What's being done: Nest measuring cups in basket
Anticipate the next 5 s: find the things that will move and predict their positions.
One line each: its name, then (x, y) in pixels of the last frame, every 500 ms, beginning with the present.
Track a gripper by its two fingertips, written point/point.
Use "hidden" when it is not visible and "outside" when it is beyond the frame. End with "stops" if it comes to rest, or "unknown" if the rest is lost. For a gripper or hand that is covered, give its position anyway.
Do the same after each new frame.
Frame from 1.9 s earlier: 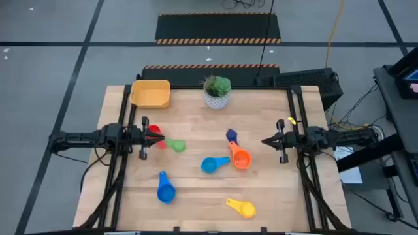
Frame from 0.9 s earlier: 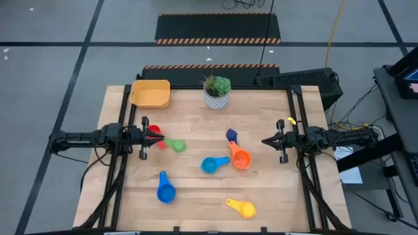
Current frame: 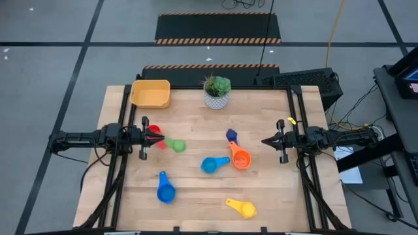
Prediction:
robot's left gripper: (165, 138)/(165, 139) (165, 138)/(165, 139) (165, 138)/(165, 139) (165, 138)/(165, 139) (164, 137)/(164, 139) (164, 137)/(164, 139) (164, 137)/(164, 138) (164, 136)/(164, 137) (164, 133)/(164, 134) (164, 131)/(164, 132) (163, 128)/(163, 130)
robot's right gripper: (261, 143)/(261, 143) (261, 143)/(261, 143) (261, 143)/(261, 143) (261, 143)/(261, 143) (261, 143)/(261, 143) (262, 141)/(262, 141) (272, 130)/(272, 130) (248, 128)/(248, 128) (229, 138)/(230, 136) (233, 141)/(236, 135) (233, 145)/(237, 139)

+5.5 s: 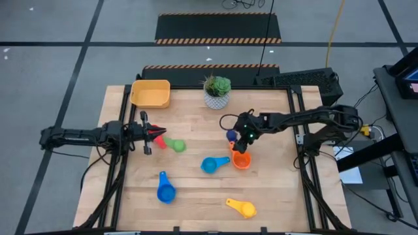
orange measuring cup: (240, 157) (240, 158) (240, 158) (239, 157) (240, 153) (240, 153) (241, 153) (236, 148) (219, 131) (206, 135) (201, 132)
robot's left gripper: (167, 129)/(167, 131) (169, 130)/(169, 131) (168, 128)/(168, 130) (168, 128)/(168, 130) (168, 128)/(168, 130) (168, 127)/(168, 129) (168, 127)/(168, 128) (166, 124)/(167, 126) (170, 116)/(171, 118) (175, 113)/(177, 118) (177, 114)/(179, 126)
robot's right gripper: (232, 149)/(236, 144) (231, 153)/(234, 148) (231, 154)/(232, 152) (229, 152)/(230, 149) (239, 146)/(241, 139) (245, 146)/(248, 138) (246, 147)/(247, 142) (242, 141)/(242, 141) (224, 122)/(224, 122) (206, 124)/(206, 124) (203, 122)/(203, 122)

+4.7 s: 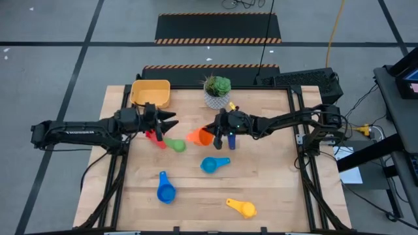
orange measuring cup: (201, 136) (201, 129) (203, 121) (203, 118) (203, 119) (204, 123) (206, 128) (200, 130) (188, 133) (185, 137) (186, 133)
robot's left gripper: (176, 114)/(179, 122) (179, 116)/(181, 130) (189, 116)/(191, 126) (191, 110)/(194, 124) (190, 106)/(192, 119) (198, 120)/(195, 128) (198, 127)/(198, 128) (194, 126)/(194, 127) (176, 127)/(176, 127) (175, 131)/(175, 131) (174, 130)/(174, 130)
robot's right gripper: (202, 127)/(203, 126) (205, 121)/(205, 121) (207, 114)/(207, 114) (208, 110)/(208, 110) (208, 109)/(208, 109) (207, 120)/(207, 120) (208, 124)/(208, 124) (208, 119)/(210, 115) (203, 137)/(202, 128) (192, 144)/(191, 136) (191, 142)/(190, 139)

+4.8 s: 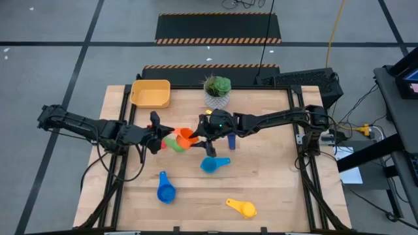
orange measuring cup: (185, 137) (187, 127) (188, 114) (188, 113) (190, 114) (192, 115) (184, 110) (169, 97) (158, 88) (157, 89) (155, 91)
robot's left gripper: (174, 130)/(174, 130) (174, 125)/(174, 129) (173, 117)/(175, 126) (185, 119)/(185, 130) (190, 119)/(187, 129) (190, 126)/(189, 128) (183, 125)/(183, 125) (167, 109)/(167, 109) (162, 95)/(162, 95) (161, 96)/(161, 97) (161, 99)/(162, 100)
robot's right gripper: (190, 144)/(189, 137) (190, 136)/(190, 135) (189, 125)/(189, 125) (190, 123)/(190, 123) (191, 127)/(191, 127) (192, 128)/(192, 128) (195, 129)/(194, 121) (214, 124)/(214, 114) (226, 117)/(227, 107) stops

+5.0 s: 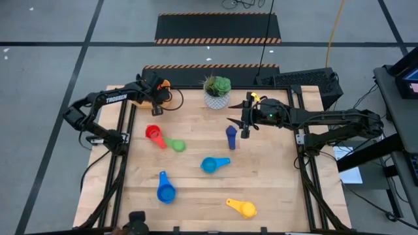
royal blue measuring cup: (166, 189) (166, 189) (166, 189) (166, 189) (166, 189) (166, 189) (166, 189) (165, 186) (168, 163) (167, 126) hidden
robot's left gripper: (161, 99)/(162, 100) (158, 95)/(159, 99) (160, 92)/(162, 97) (167, 118)/(168, 123) (166, 154)/(165, 159) (165, 186)/(162, 193) (162, 196)/(157, 206) (164, 197)/(162, 200) (171, 175)/(171, 175) (175, 133)/(175, 133) (165, 97)/(165, 97)
robot's right gripper: (227, 117)/(229, 107) (227, 117)/(229, 108) (226, 117)/(228, 107) (223, 120)/(225, 111) (218, 129)/(220, 120) (217, 130)/(218, 121) (217, 130)/(218, 120) (217, 129)/(218, 120) (217, 129)/(218, 119) (217, 125)/(218, 116) (217, 125)/(219, 115)

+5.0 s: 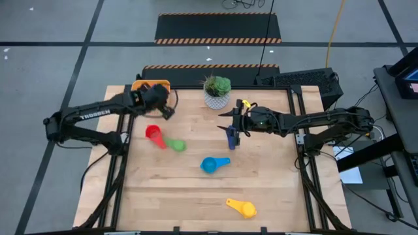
robot's left gripper: (165, 97)/(165, 97) (161, 89)/(161, 89) (162, 92)/(162, 92) (161, 90)/(162, 91) (161, 92)/(162, 93) (160, 91)/(162, 93) (161, 88)/(165, 91) (151, 91)/(155, 93) (148, 95)/(152, 97) (147, 96)/(151, 98) (155, 97)/(159, 100)

